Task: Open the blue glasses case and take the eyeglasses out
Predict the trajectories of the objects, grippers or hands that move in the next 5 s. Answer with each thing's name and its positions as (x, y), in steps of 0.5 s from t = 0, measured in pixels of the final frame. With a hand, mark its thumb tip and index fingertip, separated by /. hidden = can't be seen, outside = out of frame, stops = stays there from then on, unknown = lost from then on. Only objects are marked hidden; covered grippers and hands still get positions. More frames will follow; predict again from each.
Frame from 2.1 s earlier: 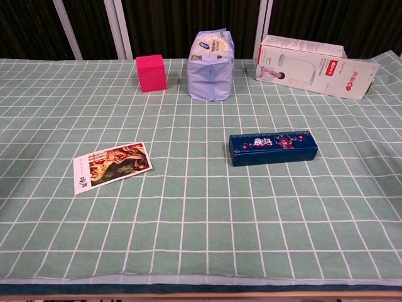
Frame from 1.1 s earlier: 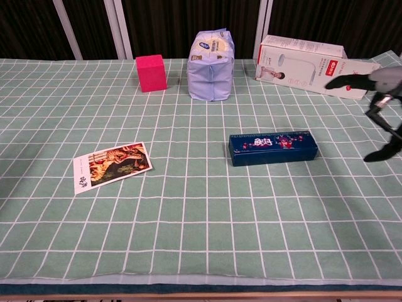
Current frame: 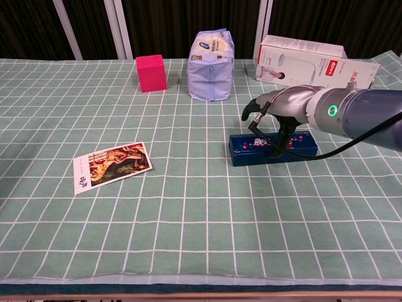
blue glasses case: (273, 148) (273, 147) (273, 147) (274, 147) (275, 147) (275, 146) (275, 142) stops
robot hand: (270, 156)/(243, 120) (265, 155)/(241, 129) (264, 155)/(241, 132) (266, 155)/(242, 132) (267, 155)/(244, 132) (266, 153)/(243, 130) (261, 130)/(242, 120) (254, 122)/(235, 102) (256, 124)/(234, 91) (266, 141)/(242, 108) (258, 169)/(237, 139)

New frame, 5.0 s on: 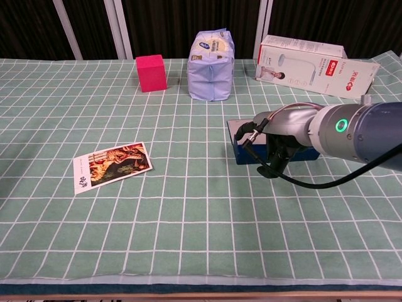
blue glasses case: (273, 140) (273, 142) (258, 151) (268, 164) (290, 171) (298, 167) (298, 163) (304, 159) (308, 157) stops
thin-framed eyeglasses: hidden hidden hidden (283, 160) (297, 155) (301, 147) (299, 144) (300, 141) stops
robot hand: (258, 169)/(237, 139) (261, 177)/(241, 145) (274, 192)/(252, 164) (319, 203)/(296, 180) (348, 189)/(327, 175) (344, 172)/(330, 162) (345, 169)/(329, 159) (344, 163)/(329, 150) (334, 152)/(320, 134) (324, 141)/(312, 121) (316, 134)/(310, 119)

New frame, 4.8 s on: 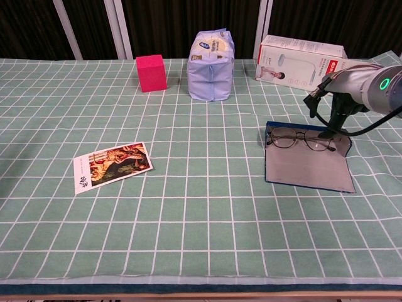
blue glasses case: (308, 157) (308, 157) (308, 157) (308, 158) (308, 161) (308, 164) (307, 163) (302, 154) (287, 145) (279, 143) (273, 141)
thin-framed eyeglasses: (300, 139) (300, 139) (300, 139) (300, 140) (301, 143) (302, 145) (302, 144) (294, 136) (279, 129) (271, 128) (273, 161)
robot hand: (319, 136)/(312, 116) (311, 131)/(308, 122) (307, 131)/(305, 124) (306, 132)/(304, 125) (308, 137)/(306, 128) (309, 138)/(308, 130) (309, 137)/(307, 129) (301, 127)/(298, 119) (286, 118)/(283, 109) (278, 116)/(274, 107) (272, 115)/(268, 105)

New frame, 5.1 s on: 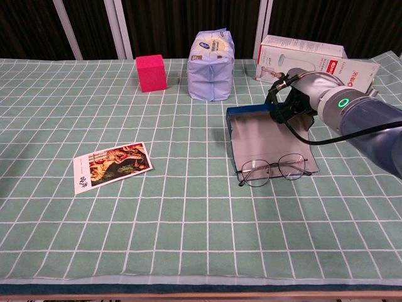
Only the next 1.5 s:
blue glasses case: (271, 140) (264, 129) (260, 128) (259, 130)
robot hand: (271, 115)/(267, 105) (264, 105)/(261, 96) (260, 105)/(260, 73) (306, 132)/(297, 69)

